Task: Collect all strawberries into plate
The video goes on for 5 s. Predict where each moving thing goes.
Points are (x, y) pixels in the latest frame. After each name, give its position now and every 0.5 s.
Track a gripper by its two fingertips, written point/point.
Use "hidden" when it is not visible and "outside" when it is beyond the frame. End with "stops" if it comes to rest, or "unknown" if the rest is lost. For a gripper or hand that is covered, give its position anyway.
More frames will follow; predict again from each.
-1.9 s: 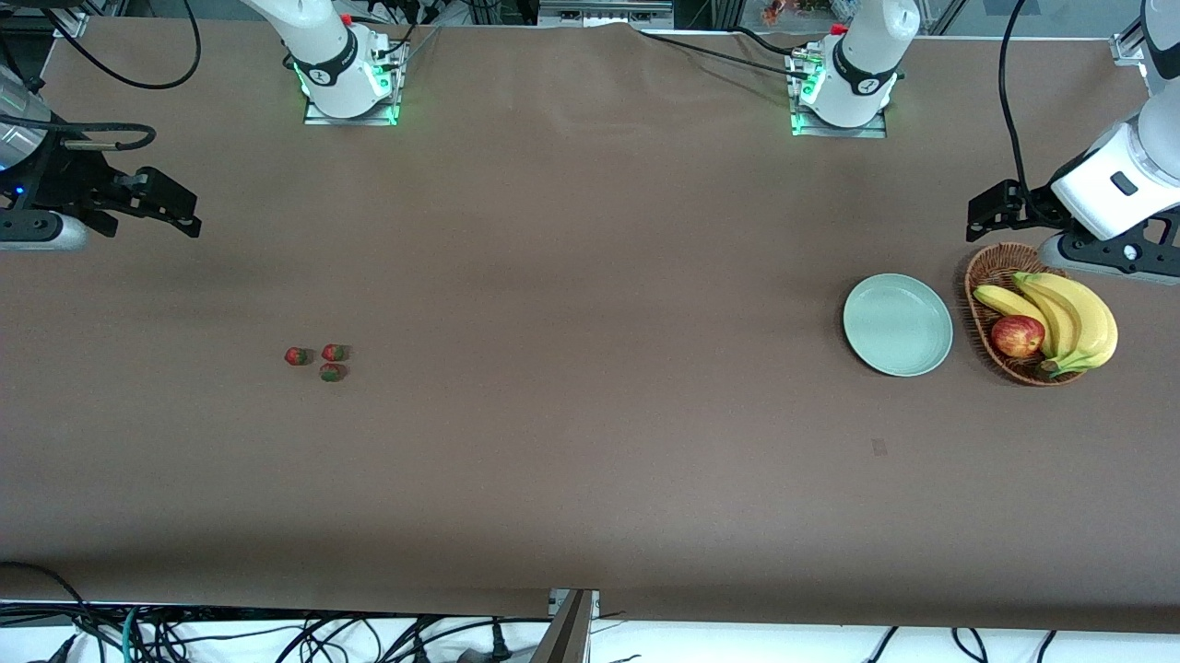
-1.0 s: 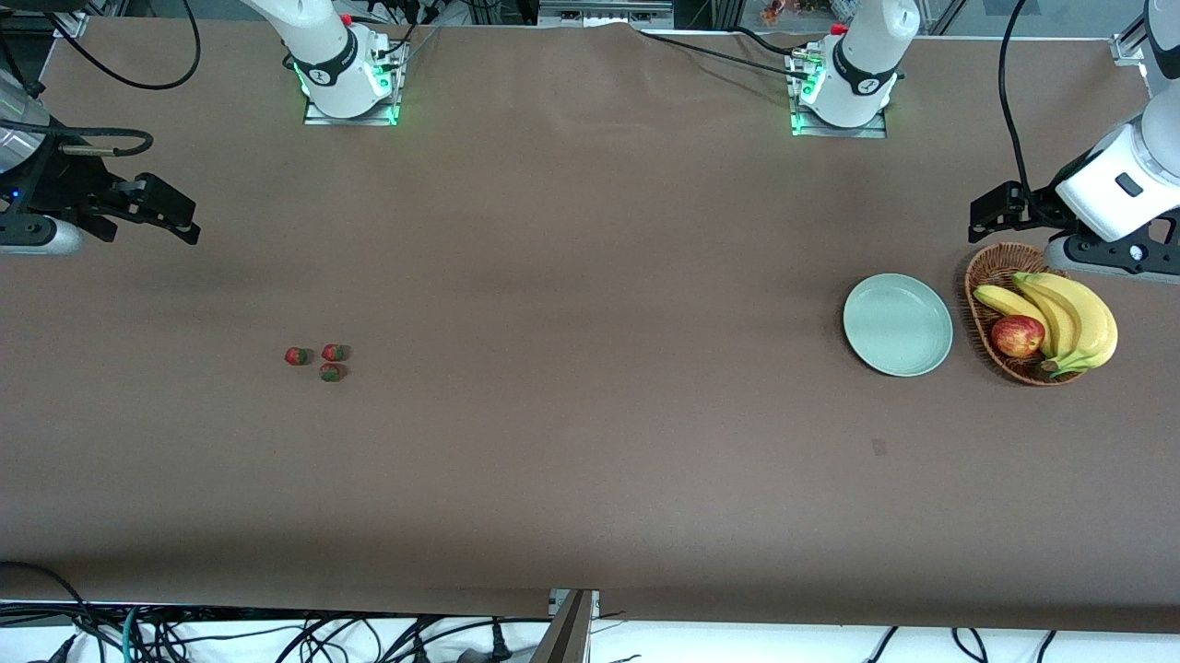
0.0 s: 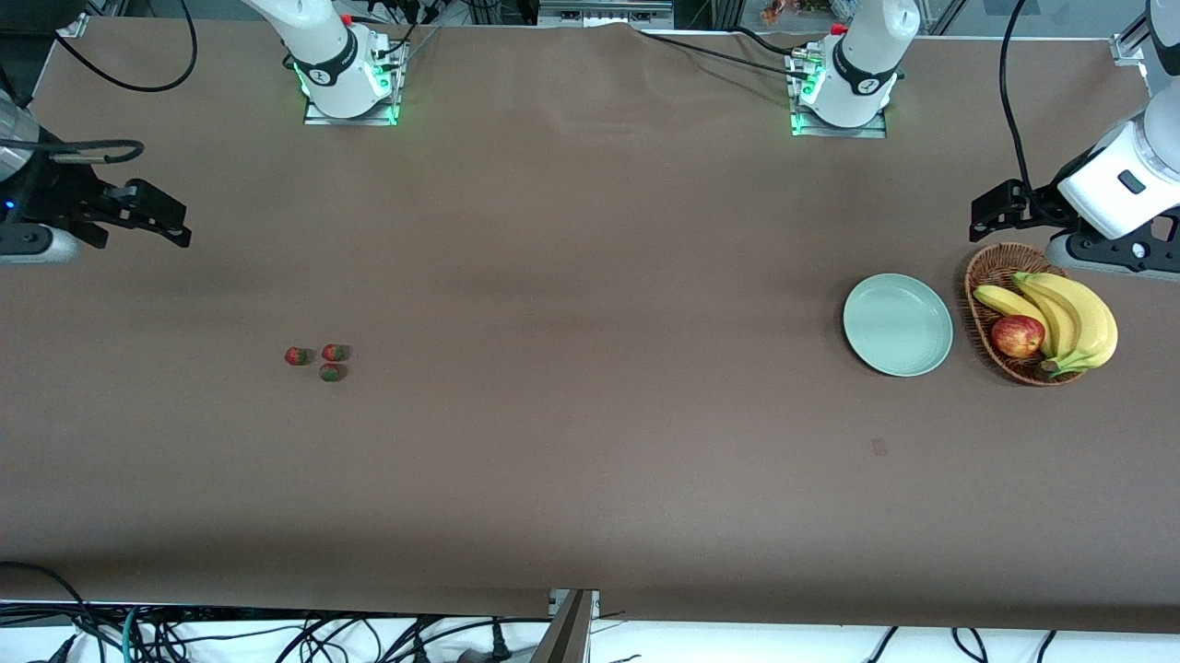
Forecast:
red strawberry: (332, 372) (332, 372) (332, 372) (332, 372) (332, 372) (332, 372) (352, 382) (493, 369) (629, 335) (738, 303) (758, 284)
robot's left gripper: (974, 234)/(1047, 244) (974, 234)/(1047, 244) (974, 234)/(1047, 244) (974, 234)/(1047, 244) (974, 234)/(1047, 244) (974, 234)/(1047, 244) (974, 234)/(1047, 244) (973, 235)/(1046, 244) (964, 236)/(1035, 246) (953, 253)/(1019, 261) (925, 267)/(988, 275)
robot's right gripper: (110, 242)/(185, 241) (196, 304)/(260, 299) (255, 372)/(307, 367) (284, 384)/(330, 379) (303, 378)/(342, 373) (317, 370)/(337, 368) (342, 379)/(358, 377) (491, 372)/(508, 373) (662, 329)/(678, 332) (694, 302)/(725, 308) (618, 338)/(657, 347)

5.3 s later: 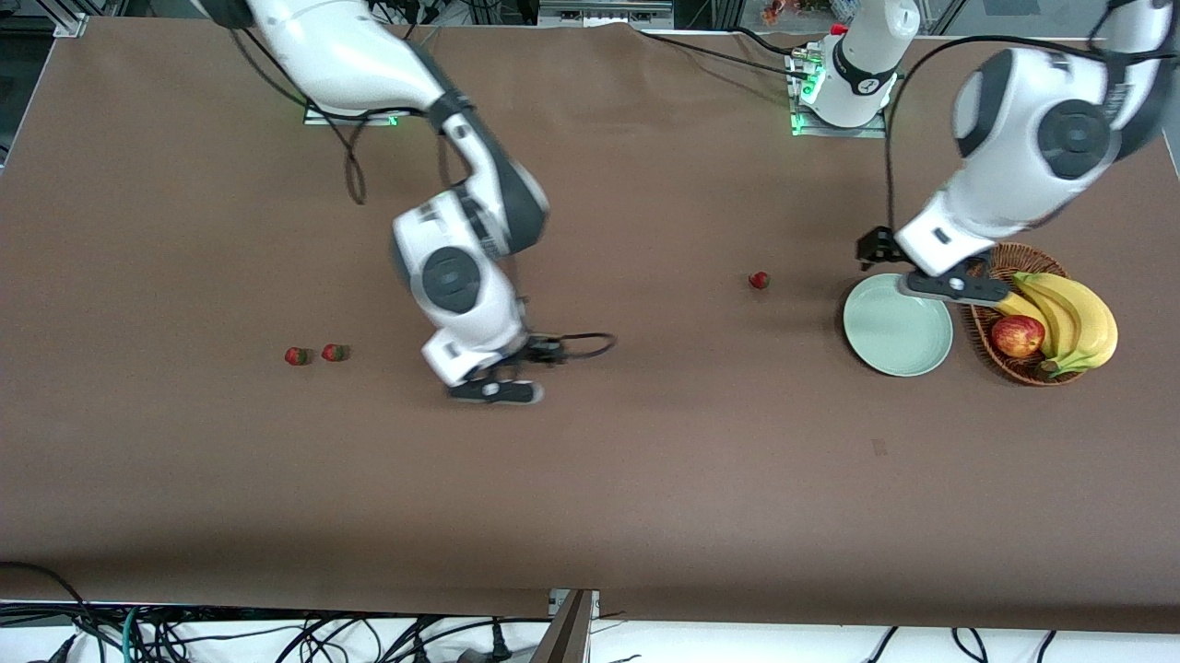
red strawberry: (758, 280) (758, 280) (758, 280) (757, 280) (757, 281) (756, 282) (825, 295) (925, 304) (920, 315) stops
robot's left gripper: (864, 265)/(921, 272) (779, 261)/(830, 266) (745, 274)/(790, 277) (738, 272)/(783, 274) (743, 274)/(775, 275) (751, 278)/(768, 278) (809, 291)/(827, 291) (914, 296)/(933, 297) (905, 309)/(923, 310) (916, 310)/(955, 315) (941, 302)/(992, 308)
robot's right gripper: (496, 361)/(544, 364) (335, 367)/(382, 363) (312, 359)/(357, 355) (314, 344)/(356, 342) (316, 330)/(355, 328) (296, 306)/(335, 304) (297, 306)/(334, 305) (307, 311)/(337, 310) (313, 312)/(329, 311) (350, 334)/(366, 334) (483, 358)/(500, 360)

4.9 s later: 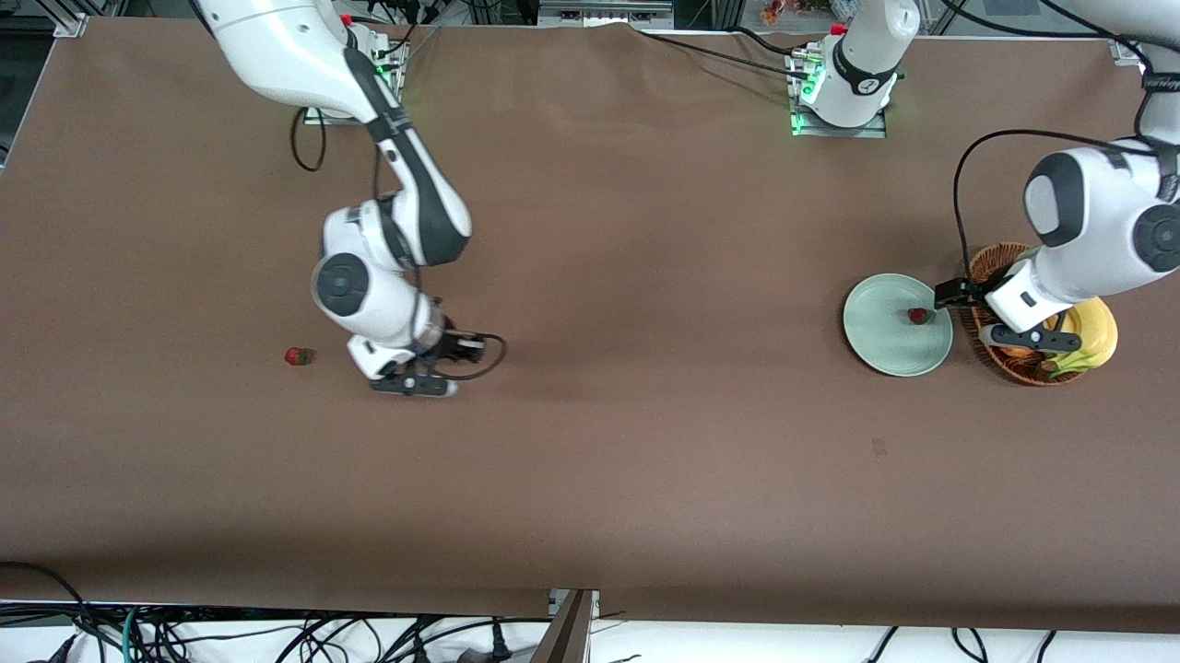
red strawberry: hidden hidden hidden (730, 296) (730, 296) (730, 296) hidden hidden hidden hidden (896, 316)
red strawberry: (297, 355) (297, 355) (297, 355) (297, 355) (297, 355) hidden (297, 355) (297, 355) (297, 355) (299, 358) (321, 370)
robot's left gripper: (937, 303)/(988, 309) (948, 296)/(1000, 302) (933, 297)/(985, 303) (916, 298)/(968, 303) (822, 294)/(873, 293) (734, 292)/(780, 282) (719, 304)/(760, 290) (715, 301)/(748, 289) (721, 298)/(736, 293) (766, 309)/(783, 303) (889, 308)/(907, 305)
robot's right gripper: (459, 358)/(476, 360) (612, 335)/(628, 341) (693, 295)/(716, 305) (621, 326)/(659, 341) (468, 350)/(513, 355) (288, 352)/(333, 346) (269, 356)/(309, 347) (283, 360)/(314, 352) (283, 359)/(308, 353) (286, 359)/(304, 354) (304, 371)/(322, 366)

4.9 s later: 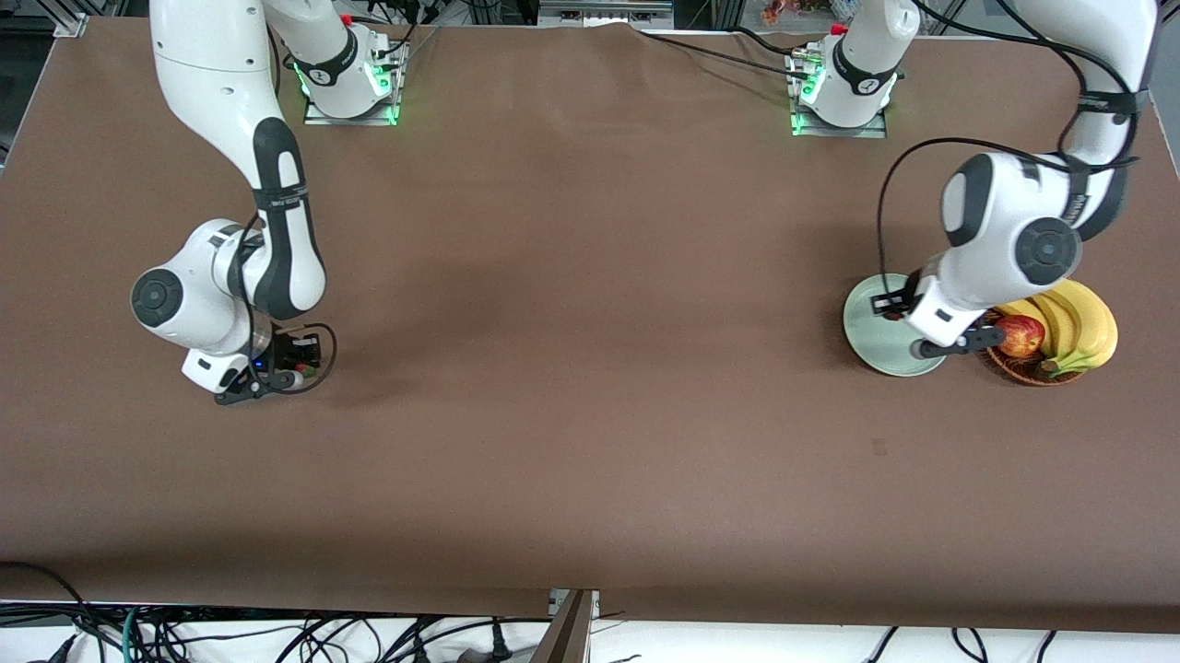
red strawberry: (892, 315) (916, 319) (909, 326) (909, 328) (909, 328) (909, 328) hidden (909, 328) stops
red strawberry: (304, 367) (413, 383) (546, 359) (646, 326) (719, 295) (757, 289) (763, 280) (763, 280) hidden hidden (758, 284)
robot's left gripper: (874, 309)/(892, 305) (903, 312)/(920, 310) (895, 316)/(926, 314) (912, 323)/(962, 321) (923, 316)/(976, 318) (915, 314)/(968, 317) (845, 306)/(897, 306) (790, 282)/(839, 276) (748, 279)/(792, 271) (738, 282)/(780, 274) (743, 282)/(769, 277)
robot's right gripper: (295, 367)/(313, 362) (408, 382)/(426, 381) (543, 355)/(560, 359) (647, 320)/(663, 326) (711, 288)/(732, 296) (670, 305)/(705, 322) (557, 318)/(607, 337) (458, 304)/(514, 322) (389, 299)/(450, 310) (266, 281)/(331, 286) (185, 210)/(254, 212)

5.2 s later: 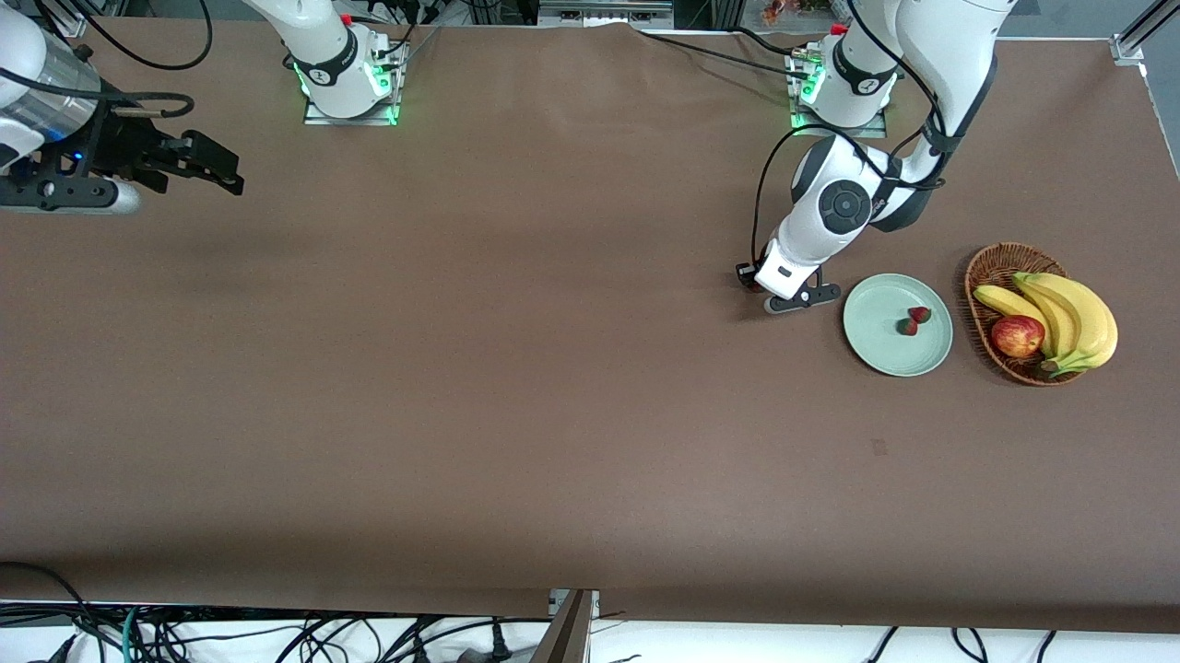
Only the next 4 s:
red strawberry: (758, 284) (796, 291) (875, 303) (895, 314) (863, 318) stops
robot's left gripper: (748, 282)/(763, 279) (769, 288)/(784, 284) (879, 297)/(896, 296) (883, 307)/(902, 306) (893, 315)/(944, 313) (952, 270)/(1012, 273) (969, 232)/(1039, 241) stops
robot's right gripper: (167, 187)/(236, 189) (156, 201)/(225, 200) (147, 215)/(218, 214) (139, 228)/(211, 228) stops

